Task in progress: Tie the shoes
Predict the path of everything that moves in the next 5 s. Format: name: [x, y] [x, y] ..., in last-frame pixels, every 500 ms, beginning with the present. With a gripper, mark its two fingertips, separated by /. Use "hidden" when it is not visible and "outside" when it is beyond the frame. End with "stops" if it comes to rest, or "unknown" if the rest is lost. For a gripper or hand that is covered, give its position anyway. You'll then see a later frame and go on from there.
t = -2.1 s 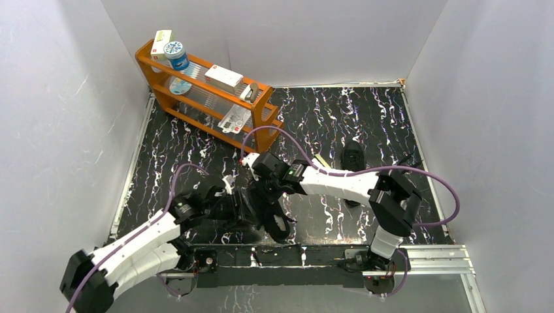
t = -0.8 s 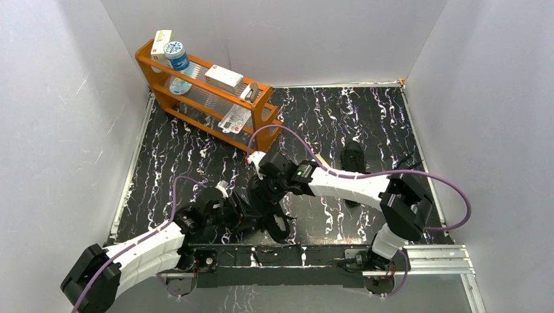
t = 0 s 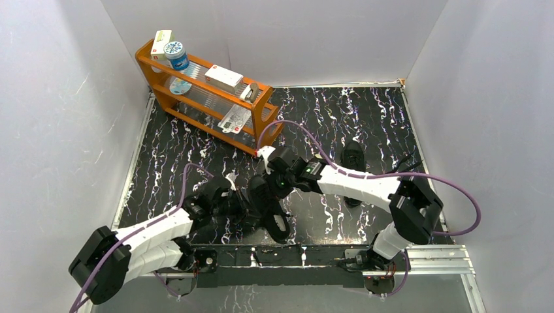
black lace-up shoe: [268, 208] [268, 208] [268, 208] [268, 208] [268, 208] [268, 208] [268, 208] [245, 198] [220, 186] stops
robot's left gripper: [261, 216]/[261, 216] [255, 224]/[255, 224] [251, 228]/[251, 228] [250, 228]/[250, 228] [243, 229]/[249, 225] [232, 198]/[251, 189] [227, 191]/[249, 185] [231, 171]/[252, 164] [223, 158]/[241, 149] [223, 159]/[245, 153] [230, 167]/[252, 160]
robot's right gripper: [271, 194]/[271, 194] [283, 196]/[283, 196] [289, 195]/[289, 195] [292, 198]/[292, 198] [289, 198]/[297, 197] [282, 201]/[297, 200] [270, 213]/[285, 214] [217, 196]/[230, 198] [239, 182]/[263, 180] [358, 163]/[372, 168] [356, 180]/[368, 182]

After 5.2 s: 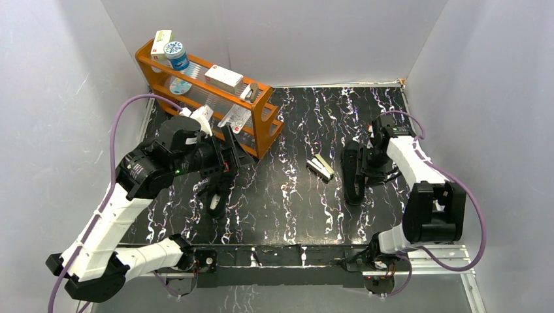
black lace-up shoe: [353, 173] [352, 173] [313, 194] [307, 198] stops
small cream and white stapler: [320, 168] [320, 168] hidden [303, 163] stops
robot's left gripper: [230, 167]/[252, 160] [233, 168]/[254, 159] [235, 179]/[253, 168] [244, 183]/[261, 176] [258, 184]/[273, 180] [260, 190]/[275, 188] [261, 190]/[276, 189] [261, 190]/[276, 189] [255, 188]/[270, 188] [243, 188]/[258, 189] [239, 193]/[255, 193]
robot's right gripper: [356, 180]/[368, 183] [352, 187]/[353, 187] [308, 212]/[308, 211] [298, 214]/[320, 211] [352, 181]/[372, 192] [357, 179]/[370, 187] [361, 177]/[367, 181] [360, 178]/[365, 181] [358, 179]/[358, 179] [286, 166]/[286, 166] [340, 170]/[358, 177]

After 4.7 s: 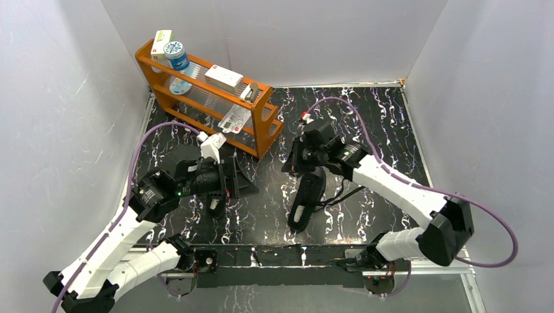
robot's left gripper: [242, 189]/[257, 189] [239, 192]/[255, 193] [241, 185]/[258, 186] [241, 186]/[259, 188] [239, 188]/[257, 191] [237, 189]/[255, 191] [249, 184]/[265, 186] [273, 193]/[280, 198] [280, 192]/[286, 201] [282, 197]/[288, 208] [282, 195]/[289, 207]
robot's right gripper: [284, 168]/[285, 168] [340, 171]/[357, 178] [346, 187]/[348, 187] [345, 175]/[345, 175] [341, 176]/[341, 176] [256, 192]/[260, 192] [324, 172]/[341, 176] [337, 176]/[352, 169] [334, 179]/[343, 167] [336, 183]/[348, 184] [340, 185]/[340, 185]

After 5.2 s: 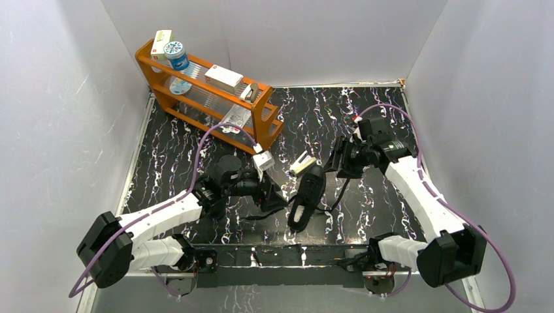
robot's left gripper: [281, 190]/[287, 203] [276, 187]/[284, 199] [270, 187]/[278, 199] [273, 188]/[281, 198] [272, 192]/[277, 202] [279, 195]/[285, 203] [285, 199]/[288, 204] [292, 199]/[293, 201] [297, 182]/[297, 182] [298, 188]/[298, 188] [299, 190]/[299, 190]
robot's right gripper: [323, 169]/[337, 174] [338, 186]/[355, 192] [342, 200]/[342, 200] [325, 190]/[325, 190] [274, 174]/[274, 174] [279, 148]/[279, 148] [299, 157]/[299, 157] [300, 158]/[300, 158] [287, 146]/[287, 146] [302, 138]/[302, 138] [304, 141]/[304, 141]

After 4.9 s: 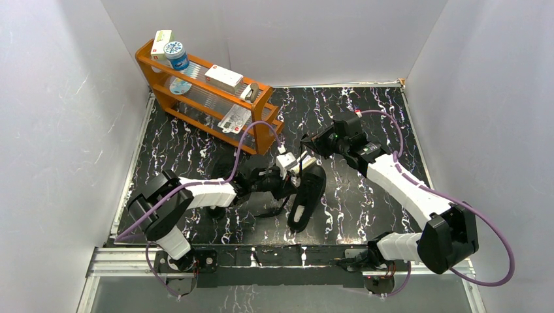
robot's left gripper: [298, 190]/[298, 190] [303, 189]/[304, 189] [304, 189]/[305, 193] [305, 186]/[307, 189] [310, 188]/[310, 188] [308, 185]/[308, 185] stops
robot's right gripper: [305, 140]/[305, 140] [302, 138]/[302, 138] [303, 137]/[303, 137] [303, 137]/[303, 137] [305, 136]/[305, 136] [322, 144]/[322, 144] [316, 172]/[327, 174] [316, 170]/[330, 170] [307, 180]/[317, 180] [305, 185]/[314, 184] [307, 187]/[307, 187]

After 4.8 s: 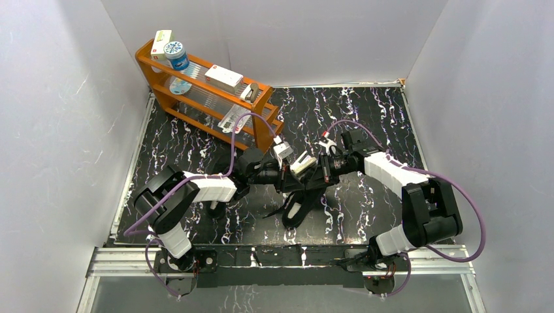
robot's left gripper: [304, 187]/[304, 187] [292, 182]/[294, 183] [300, 187]/[304, 189] [303, 186]/[306, 187] [302, 177]/[306, 178] [308, 184]/[310, 184] [309, 182]/[313, 182] [311, 181]/[311, 181] [313, 185]/[313, 185] [316, 184]/[316, 184] [310, 184]/[310, 184]
robot's right gripper: [307, 187]/[307, 187] [308, 187]/[308, 187] [310, 184]/[310, 184] [311, 185]/[311, 185] [312, 186]/[312, 186] [313, 186]/[313, 186] [313, 185]/[313, 185] [313, 186]/[313, 186] [315, 187]/[315, 187] [317, 189]/[319, 189] [319, 183]/[325, 185]

